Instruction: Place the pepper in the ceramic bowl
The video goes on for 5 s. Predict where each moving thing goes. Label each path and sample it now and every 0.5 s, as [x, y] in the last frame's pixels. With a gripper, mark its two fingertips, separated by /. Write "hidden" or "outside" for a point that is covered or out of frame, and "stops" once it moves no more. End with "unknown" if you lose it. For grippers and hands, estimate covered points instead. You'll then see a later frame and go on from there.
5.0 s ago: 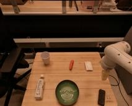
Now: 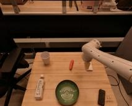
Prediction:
robot's right gripper: [85, 68]/[81, 56] [84, 69]/[80, 57] [83, 69]/[78, 58] [82, 70]/[77, 59] [81, 70]/[75, 60] [80, 71]/[73, 61] [79, 71]/[73, 62] [79, 72]/[72, 63] [79, 72]/[72, 63] [80, 73]/[72, 64] [79, 74]/[73, 66]

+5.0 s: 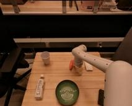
green ceramic bowl: [67, 93] [67, 93] [67, 93] [66, 94] [66, 94] [66, 95] [65, 95] [65, 95] stops
robot's right gripper: [79, 74]/[73, 66] [78, 73]/[75, 69] [78, 72]/[77, 71] [78, 74]/[77, 73] [78, 75]/[77, 75] [77, 77]/[76, 77] [77, 79]/[76, 78] [76, 81]/[75, 80] [76, 84]/[75, 84] [75, 87]/[73, 86] [78, 81]/[69, 75]

